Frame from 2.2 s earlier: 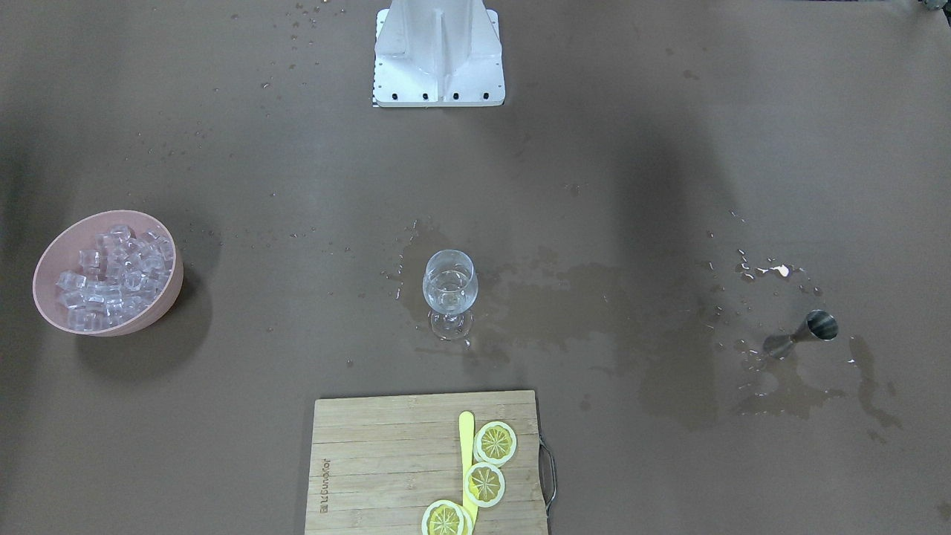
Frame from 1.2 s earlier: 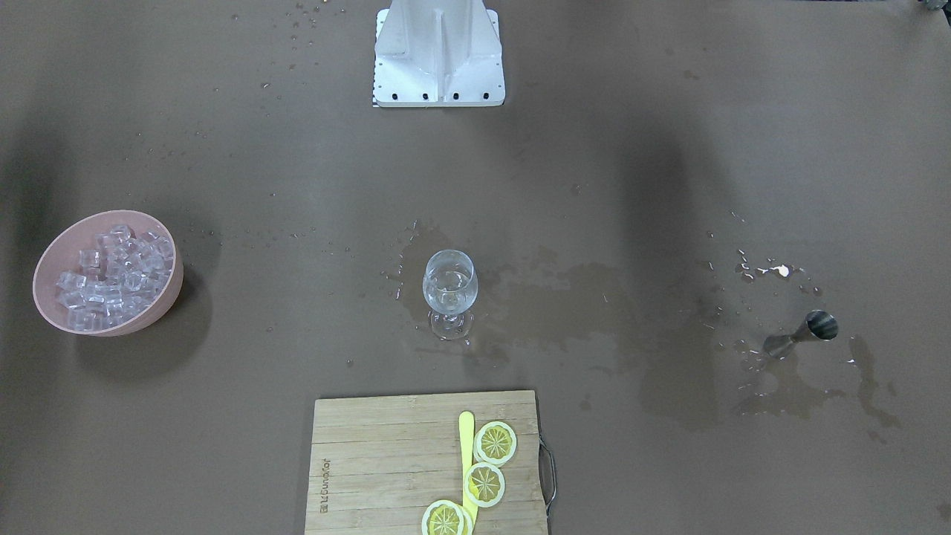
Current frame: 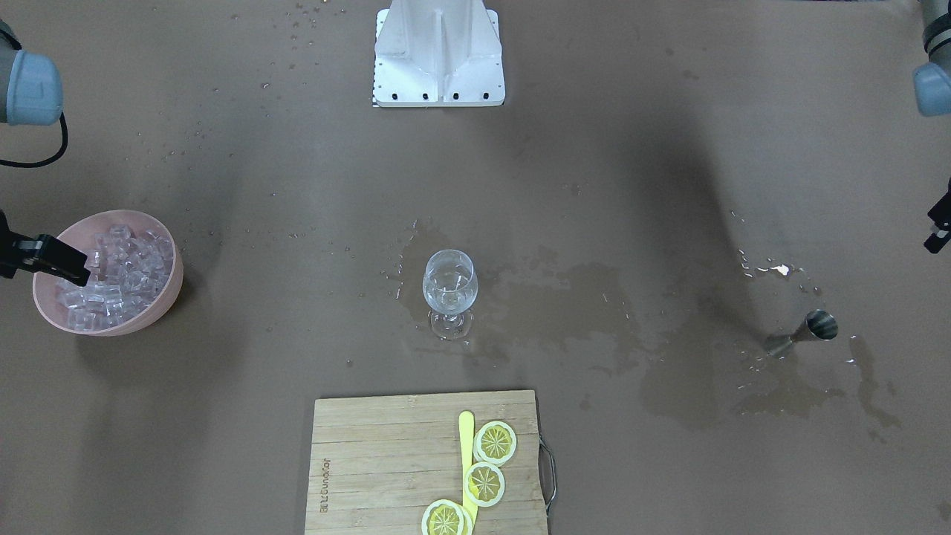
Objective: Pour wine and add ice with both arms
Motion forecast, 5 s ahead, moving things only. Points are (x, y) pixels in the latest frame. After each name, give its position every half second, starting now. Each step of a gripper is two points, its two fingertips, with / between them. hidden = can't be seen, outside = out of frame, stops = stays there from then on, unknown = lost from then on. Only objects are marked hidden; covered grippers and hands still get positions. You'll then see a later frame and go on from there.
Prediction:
robot's left gripper: outside/(932, 250) (944, 276)/(888, 270) (896, 293)/(840, 286) (835, 298)/(783, 291) (833, 305)/(780, 300) (835, 321)/(784, 316) (833, 327)/(781, 323) (832, 333)/(780, 330) (821, 332)/(770, 328) (813, 330)/(763, 326) (812, 329)/(762, 325)
robot's right gripper: (81, 279)/(13, 273) (104, 270)/(39, 264) (125, 268)/(61, 263) (132, 272)/(77, 267) (142, 271)/(88, 268) (149, 273)/(96, 270) (152, 276)/(99, 273) (148, 277)/(100, 273) (139, 277)/(103, 273) (137, 277)/(110, 273) (139, 276)/(112, 273)

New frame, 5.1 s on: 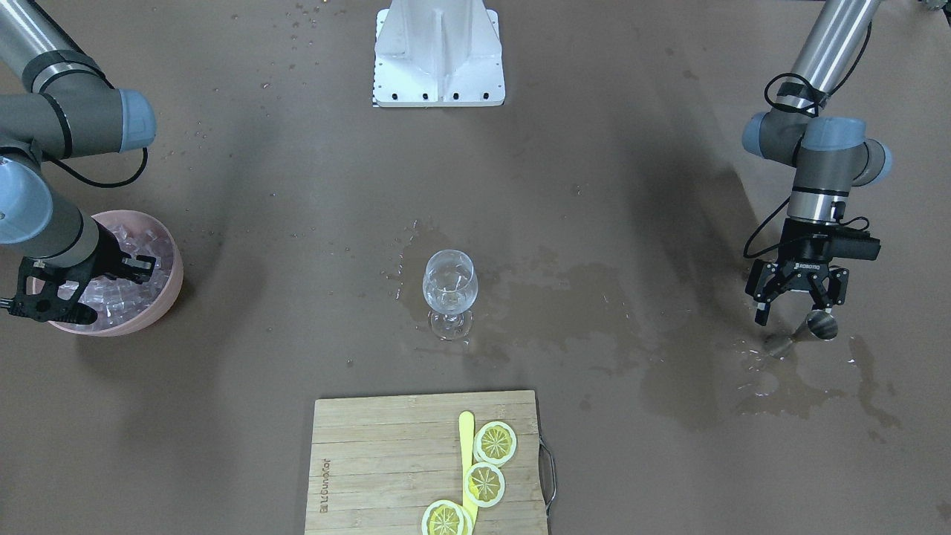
robot's left gripper: (812, 329)/(762, 325) (810, 331)/(759, 327) (804, 335)/(752, 330) (804, 336)/(751, 330) (807, 337)/(754, 331) (813, 339)/(762, 335) (818, 343)/(772, 339) (810, 348)/(774, 345) (802, 352)/(774, 350) (804, 354)/(780, 352) (805, 355)/(789, 354)
robot's right gripper: (139, 276)/(114, 273) (135, 276)/(116, 273) (136, 276)/(117, 273) (137, 274)/(122, 272) (130, 273)/(115, 271) (110, 273)/(94, 271) (94, 268)/(78, 265) (99, 265)/(83, 262) (99, 264)/(82, 260) (90, 266)/(73, 263) (86, 270)/(69, 267)

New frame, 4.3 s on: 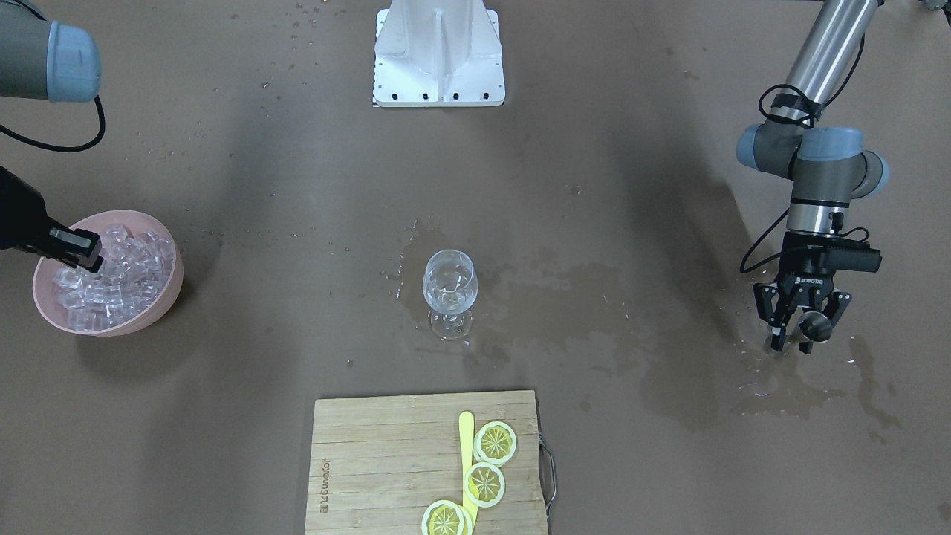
steel jigger: (799, 333) (805, 336) (810, 340) (793, 349) (754, 362) (715, 376) (658, 358) (594, 329) (541, 305) (519, 294) (516, 292)
clear ice cube: (91, 266) (90, 269) (89, 272) (93, 274) (99, 275) (105, 276) (101, 278) (92, 281) (88, 283) (92, 288) (93, 292)
robot's left gripper: (804, 353)/(777, 351) (804, 354)/(784, 353) (807, 356)/(794, 355) (808, 362)/(795, 361) (782, 386)/(768, 384) (718, 402)/(702, 398) (606, 383)/(591, 376) (563, 356)/(548, 349) (539, 332)/(524, 323) (521, 323)/(508, 314) (515, 323)/(503, 314)
robot's right gripper: (95, 265)/(79, 261) (85, 269)/(68, 266) (89, 272)/(71, 269) (99, 275)/(81, 273) (110, 275)/(91, 274) (116, 275)/(97, 274) (103, 277)/(84, 277) (92, 281)/(72, 281) (95, 282)/(75, 282) (103, 284)/(84, 284) (100, 292)/(81, 292)

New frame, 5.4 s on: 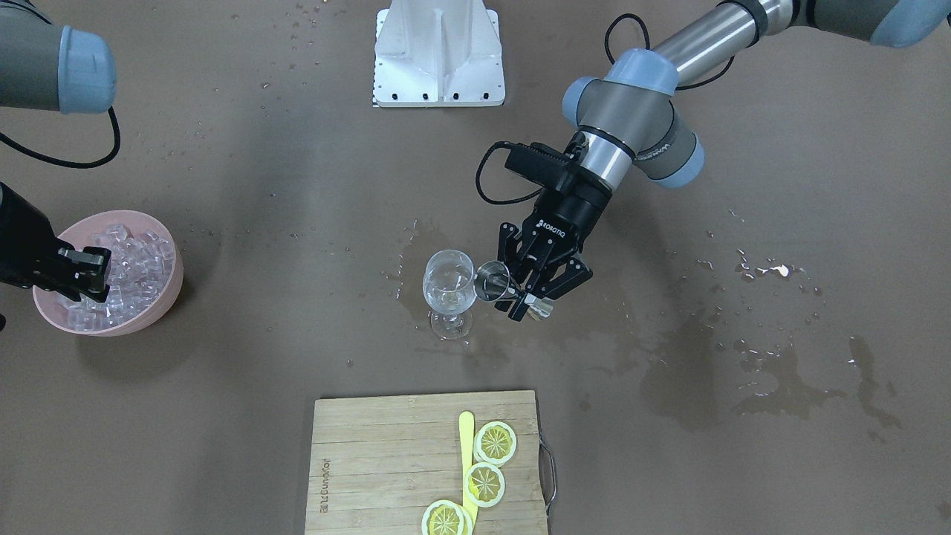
steel jigger: (513, 291) (510, 291) (506, 290) (502, 288) (500, 287) (501, 287) (504, 288) (508, 290) (511, 289) (510, 282) (503, 270)
clear ice cube: (94, 296) (95, 294) (110, 288) (126, 282) (145, 279) (169, 282) (197, 292) (230, 309) (263, 318) (295, 308) (320, 300)
robot's left gripper: (513, 321)/(502, 313) (512, 321)/(501, 313) (504, 314)/(495, 308) (500, 312)/(492, 308) (499, 312)/(493, 309) (501, 313)/(496, 310) (500, 313)/(496, 311) (501, 315)/(498, 313) (509, 318)/(508, 317) (513, 316)/(513, 316) (500, 297)/(500, 298)
robot's right gripper: (103, 294)/(83, 293) (106, 292)/(87, 291) (112, 283)/(93, 281) (132, 278)/(113, 276) (151, 276)/(132, 274) (174, 274)/(156, 271) (202, 284)/(182, 280) (238, 306)/(217, 302) (274, 313)/(253, 309) (309, 304)/(288, 300) (331, 294)/(311, 290)

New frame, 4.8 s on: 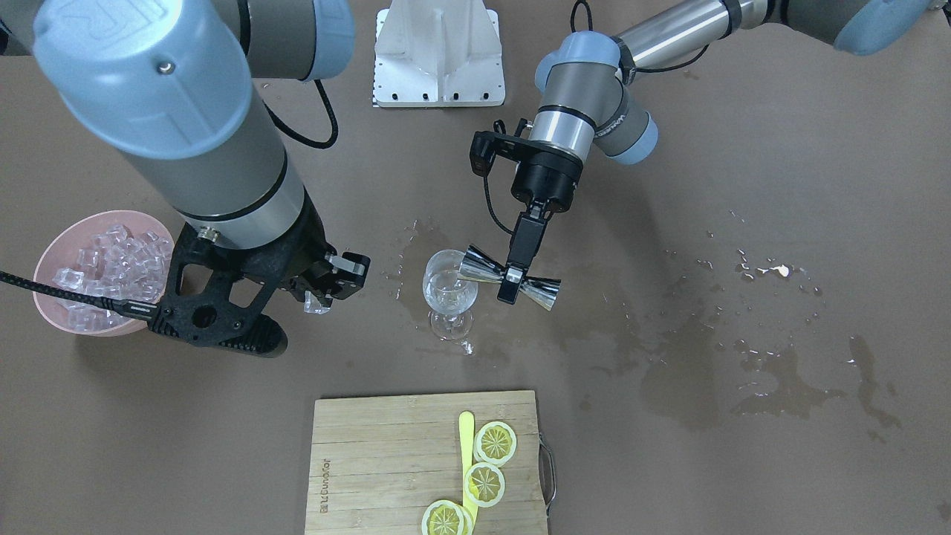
steel jigger: (510, 278) (489, 255) (526, 276) (569, 302) (643, 318) (730, 330) (800, 338) (803, 332) (805, 326) (798, 323) (791, 326)
clear ice cube: (316, 302) (326, 298) (353, 285) (383, 272) hidden hidden hidden hidden hidden (450, 287) (450, 287)
robot's left gripper: (506, 304)/(506, 305) (485, 281)/(485, 283) (488, 283)/(482, 282) (560, 332)/(548, 326) (645, 353)/(629, 345) (743, 355)/(726, 348) (805, 360)/(789, 355) (829, 338)/(814, 333) (818, 341)/(803, 336) (789, 342)/(776, 338) (780, 346)/(767, 341)
robot's right gripper: (326, 296)/(306, 292) (336, 291)/(316, 288) (340, 290)/(320, 286) (381, 270)/(361, 267) (424, 276)/(406, 276) (451, 274)/(434, 275) (462, 266)/(445, 266) (465, 266)/(437, 267) (437, 273)/(375, 274) (218, 289)/(147, 297) outside

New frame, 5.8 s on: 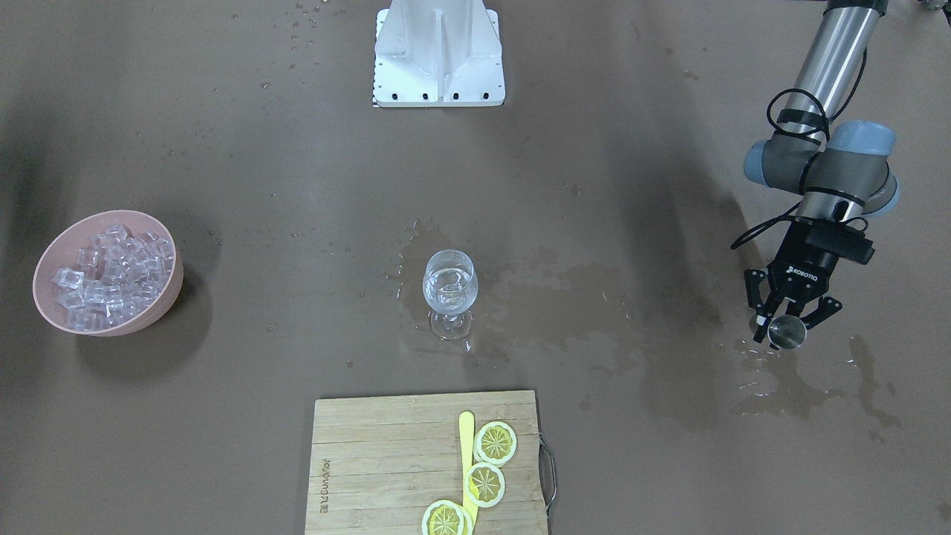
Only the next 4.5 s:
robot's left gripper: (771, 349)/(758, 343) (770, 351)/(757, 346) (773, 351)/(756, 345) (776, 352)/(757, 344) (782, 352)/(756, 342) (784, 354)/(752, 342) (802, 343)/(745, 321) (848, 337)/(788, 315) outside/(898, 302) outside

